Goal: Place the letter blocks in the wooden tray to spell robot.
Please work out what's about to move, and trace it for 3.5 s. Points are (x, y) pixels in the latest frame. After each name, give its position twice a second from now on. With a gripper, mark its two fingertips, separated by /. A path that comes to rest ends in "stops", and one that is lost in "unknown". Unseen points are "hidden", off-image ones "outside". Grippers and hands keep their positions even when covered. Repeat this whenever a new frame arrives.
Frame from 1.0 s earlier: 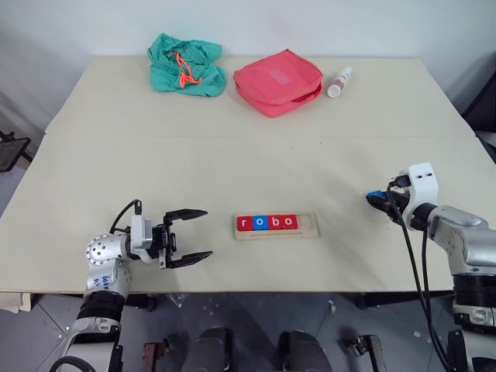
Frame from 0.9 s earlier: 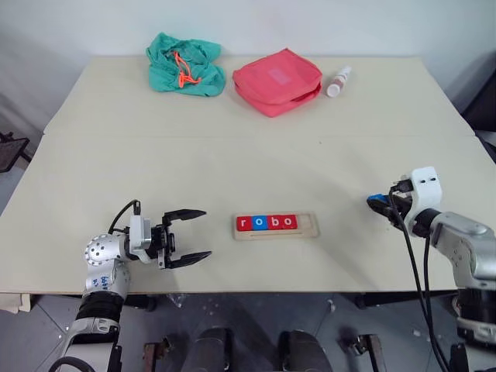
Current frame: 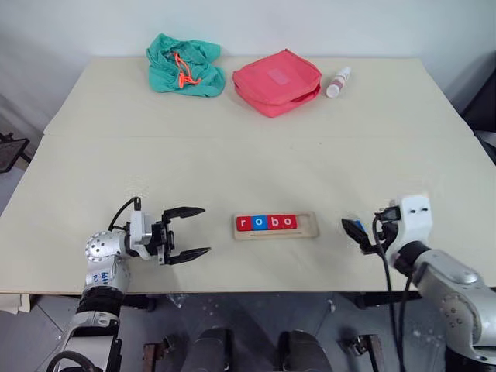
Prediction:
blue letter t block: (356, 227) (354, 229) (353, 228) (353, 229) (328, 219) (308, 216) (308, 219) (307, 222)
left gripper: (205, 210)/(211, 248) (205, 222)/(210, 263) (201, 232)/(208, 273) (200, 232)/(208, 274) (202, 225)/(208, 267) (201, 222)/(208, 263) (198, 219)/(207, 257) (195, 215)/(205, 252)
right gripper: (357, 220)/(341, 219) (363, 212)/(348, 240) (353, 210)/(353, 242) (349, 222)/(350, 239) (327, 212)/(325, 228) (309, 207)/(307, 225) (317, 201)/(312, 226) (325, 195)/(318, 227)

